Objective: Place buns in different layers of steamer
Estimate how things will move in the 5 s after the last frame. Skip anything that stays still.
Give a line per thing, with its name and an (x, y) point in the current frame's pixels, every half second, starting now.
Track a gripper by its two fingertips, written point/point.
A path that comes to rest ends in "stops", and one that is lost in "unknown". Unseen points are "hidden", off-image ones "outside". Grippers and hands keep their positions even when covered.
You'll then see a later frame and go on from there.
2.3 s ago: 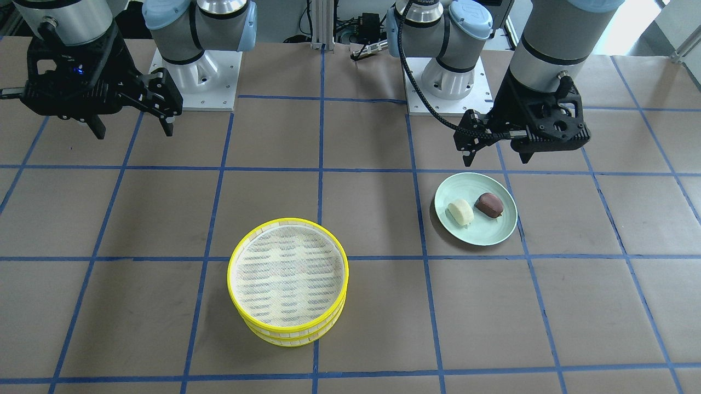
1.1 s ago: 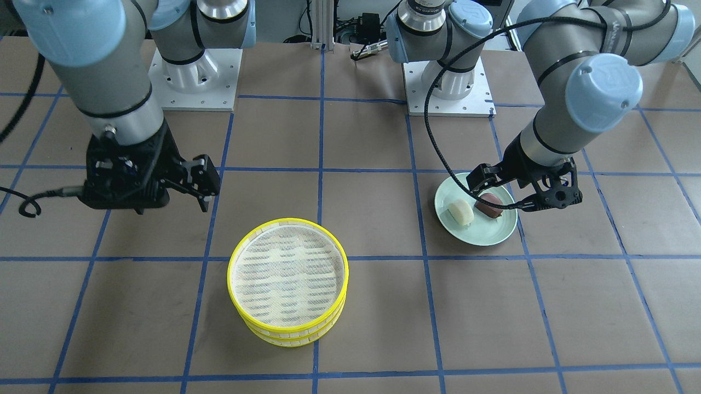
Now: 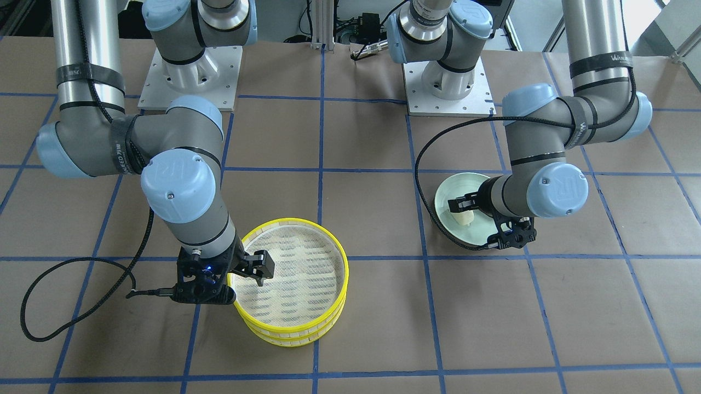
yellow-rimmed steamer layer: (288, 278) (288, 278) (284, 278) (280, 279) (245, 273) (171, 259) (121, 251) (110, 251) stops
white bun: (461, 212) (461, 212) (461, 212) (461, 212) (467, 216) (480, 223) (463, 240) (402, 265) (334, 278) (318, 296) (319, 302)
robot's left gripper: (483, 196)/(455, 203) (479, 205)/(451, 213) (476, 205)/(448, 212) (472, 206)/(448, 212) (466, 211)/(459, 213) (491, 211)/(486, 212) (467, 234)/(462, 235) (400, 266)/(397, 266) (332, 270)/(329, 270) (318, 288)/(311, 287) (322, 296)/(307, 295)
robot's right gripper: (258, 280)/(212, 278) (257, 282)/(216, 281) (239, 285)/(228, 284) (231, 284)/(226, 284) (189, 262)/(184, 262) (103, 255)/(98, 255) (51, 249)/(46, 250) (45, 250)/(39, 251) stops

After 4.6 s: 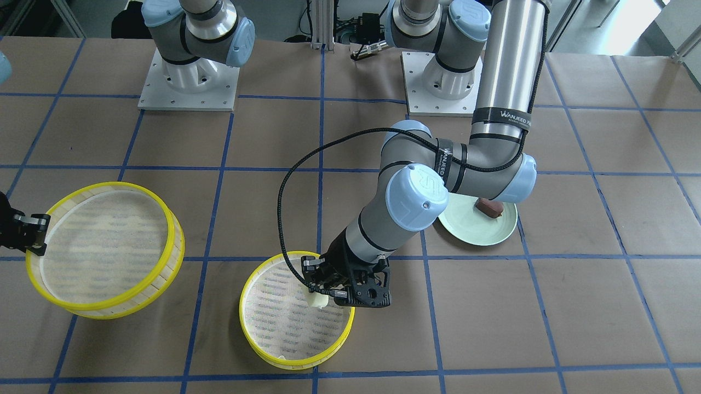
yellow-rimmed steamer layer: (105, 251) (106, 251) (106, 251) (111, 253) (134, 266) (193, 285) (254, 304) (283, 306) (290, 302) stops
robot's left gripper: (319, 289)/(310, 289) (323, 296)/(306, 296) (333, 293)/(299, 294) (403, 270)/(358, 273) (497, 238)/(454, 248) (520, 223)/(485, 238) (501, 201)/(473, 223) (499, 197)/(472, 218) (504, 195)/(476, 217) (501, 196)/(474, 217) (492, 200)/(475, 214)
robot's right gripper: (41, 249)/(36, 249) (42, 249)/(37, 249) (43, 249)/(38, 249) (43, 249)/(38, 249) (63, 257)/(58, 257) (140, 273)/(135, 272) (207, 286)/(202, 285) (231, 283)/(227, 282) (238, 280)/(234, 279) stops

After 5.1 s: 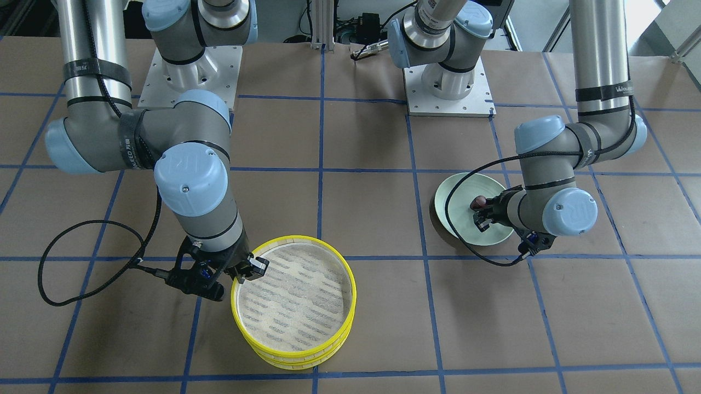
brown bun: (483, 206) (491, 211) (499, 216) (503, 219) (504, 221) (477, 228) (412, 241) (350, 255) (318, 278) (302, 289) (294, 292)
robot's left gripper: (489, 202)/(476, 213) (488, 214)/(485, 216) (504, 219)/(501, 221) (500, 220)/(497, 222) (503, 220)/(500, 222) (500, 227)/(497, 229) (429, 241)/(425, 243) (347, 252)/(343, 252) (310, 276)/(306, 276) (299, 278)/(280, 280) (312, 269)/(270, 273)
robot's right gripper: (241, 277)/(237, 276) (241, 278)/(237, 277) (241, 278)/(237, 277) (243, 279)/(237, 277) (245, 279)/(236, 276) (224, 274)/(201, 269) (161, 210)/(130, 209) (175, 162)/(114, 165) (182, 162)/(122, 167) stops

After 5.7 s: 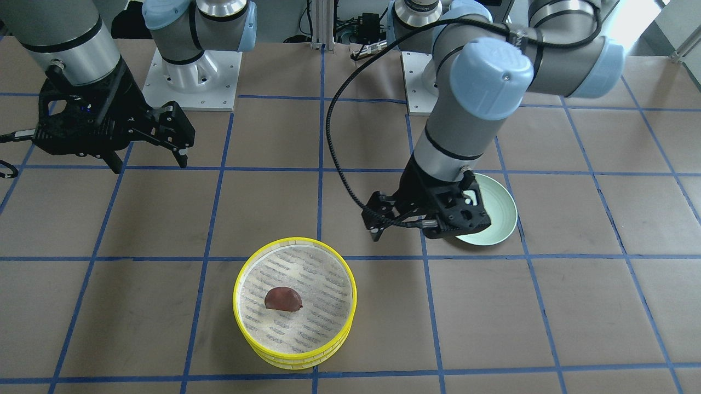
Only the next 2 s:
robot's left gripper: (424, 230)/(377, 237) (501, 171)/(452, 178) (501, 135)/(450, 142) (484, 133)/(434, 139) (484, 135)/(433, 140)

